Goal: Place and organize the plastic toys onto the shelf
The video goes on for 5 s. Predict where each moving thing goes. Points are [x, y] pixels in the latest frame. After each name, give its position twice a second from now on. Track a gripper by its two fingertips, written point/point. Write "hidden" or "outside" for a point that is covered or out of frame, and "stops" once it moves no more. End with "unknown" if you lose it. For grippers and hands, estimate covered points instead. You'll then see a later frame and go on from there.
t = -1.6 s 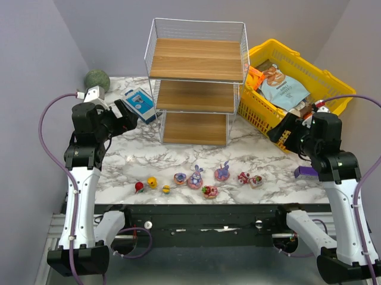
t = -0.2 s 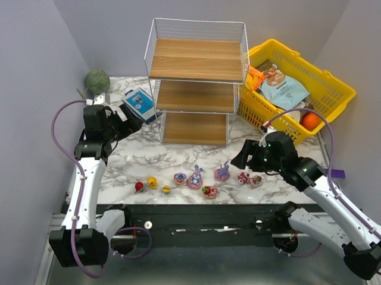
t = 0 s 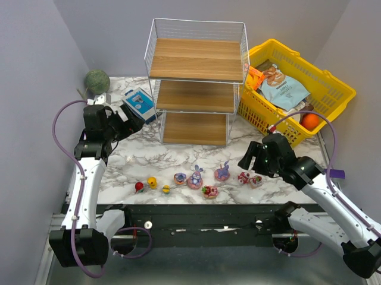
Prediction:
pink bear cake-slice toy: [256, 181] [256, 181] [256, 181] [255, 176] [250, 162] [221, 159] [208, 173] [208, 173] [209, 174] [209, 174] [208, 171]
robot's left gripper: [126, 129]/[143, 121] [130, 130]/[146, 121] [131, 130]/[146, 121] [131, 131]/[146, 122] [134, 131]/[150, 124] [161, 142]/[171, 147] [193, 150]/[197, 167] [205, 161]/[211, 180] [207, 166]/[213, 185] [210, 171]/[213, 184] [206, 169]/[210, 181]
robot's right gripper: [240, 164]/[255, 168] [254, 174]/[269, 183] [257, 177]/[267, 184] [257, 178]/[260, 180] [257, 163]/[257, 163] [231, 157]/[231, 157] [217, 169]/[217, 169] [217, 171]/[217, 171] [218, 173]/[218, 173] [218, 173]/[218, 173] [215, 172]/[220, 168]

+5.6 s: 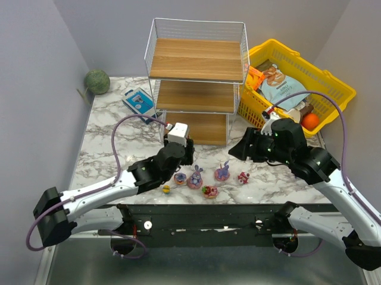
robot's left gripper: [181, 145]/[193, 148] [175, 134]/[187, 133] [176, 137]/[187, 135] [183, 137]/[193, 136] [185, 134]/[196, 133] [187, 133]/[197, 133] [188, 135]/[198, 134] [188, 135]/[198, 135] [188, 135]/[198, 135] [187, 138]/[201, 139] [185, 139]/[202, 140]
robot's right gripper: [230, 151]/[243, 152] [244, 158]/[257, 161] [248, 161]/[262, 165] [251, 163]/[264, 167] stops

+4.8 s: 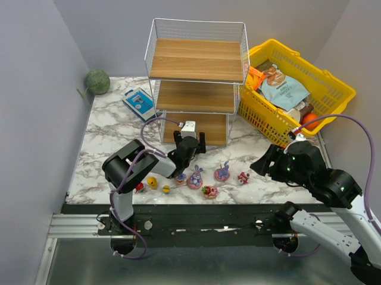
robot's left gripper: [186, 138]/[203, 139] [183, 139]/[201, 140] [181, 136]/[199, 136] [164, 139]/[183, 138] [150, 141]/[170, 140] [148, 144]/[168, 143] [147, 142]/[168, 141] [156, 150]/[171, 148] [155, 150]/[169, 147] stops
robot's right gripper: [252, 165]/[265, 170] [250, 165]/[264, 169] [247, 164]/[261, 168] [219, 149]/[229, 149] [198, 145]/[206, 143] [197, 142]/[199, 142] [197, 143]/[197, 143] [190, 146]/[190, 146] [193, 147]/[193, 147] [191, 146]/[191, 146] [193, 143]/[193, 143]

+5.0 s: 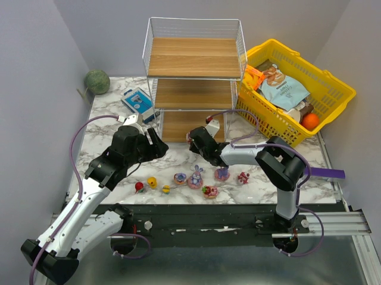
pink bear strawberry tart toy: [210, 192] [210, 192] [210, 192] [210, 192] [210, 192] [210, 192] hidden [210, 183] [210, 160] hidden hidden
robot's right gripper: [193, 143]/[193, 143] [192, 140]/[192, 140] [194, 142]/[194, 142] [196, 137]/[197, 137] [199, 167]/[210, 162] [198, 194]/[207, 184] [203, 195]/[211, 186] [207, 185]/[207, 185] [209, 182]/[209, 182] [200, 166]/[214, 162] [206, 162]/[222, 160]

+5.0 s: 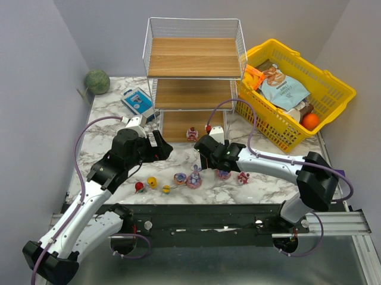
pink bear strawberry tart toy: hidden hidden hidden [209, 148] [198, 149] [192, 154] [191, 155] [191, 155] [190, 155] [186, 154] [178, 145]
robot's left gripper: [153, 149]/[172, 147] [153, 149]/[172, 147] [154, 149]/[172, 147] [157, 151]/[174, 149] [174, 151]/[189, 147] [181, 152]/[191, 147] [184, 151]/[191, 146] [185, 149]/[189, 146] [184, 150]/[188, 148] [180, 148]/[184, 146] [168, 135]/[173, 135]
robot's right gripper: [206, 162]/[222, 160] [202, 162]/[218, 158] [204, 162]/[216, 159] [205, 153]/[218, 150] [193, 156]/[203, 149] [189, 162]/[197, 154] [187, 163]/[195, 155] [187, 163]/[195, 154] [187, 163]/[194, 155] [185, 163]/[195, 152] [195, 158]/[207, 149]

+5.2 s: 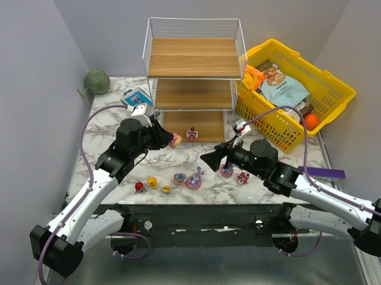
pink bear strawberry tart toy: [174, 141] [179, 136] [181, 139] hidden hidden hidden [173, 135] [172, 132] hidden hidden hidden
robot's left gripper: [167, 134]/[172, 134] [171, 130]/[177, 131] [175, 133]/[181, 135] [172, 134]/[178, 136] [174, 134]/[179, 137] [174, 132]/[180, 135] [172, 132]/[178, 134] [171, 131]/[177, 132] [170, 129]/[176, 131] [167, 127]/[181, 131] [164, 119]/[183, 124]
robot's right gripper: [201, 155]/[214, 147] [215, 158]/[228, 151] [219, 163]/[232, 156] [220, 164]/[234, 157] [223, 164]/[237, 157] [225, 164]/[239, 157] [225, 164]/[239, 158] stops

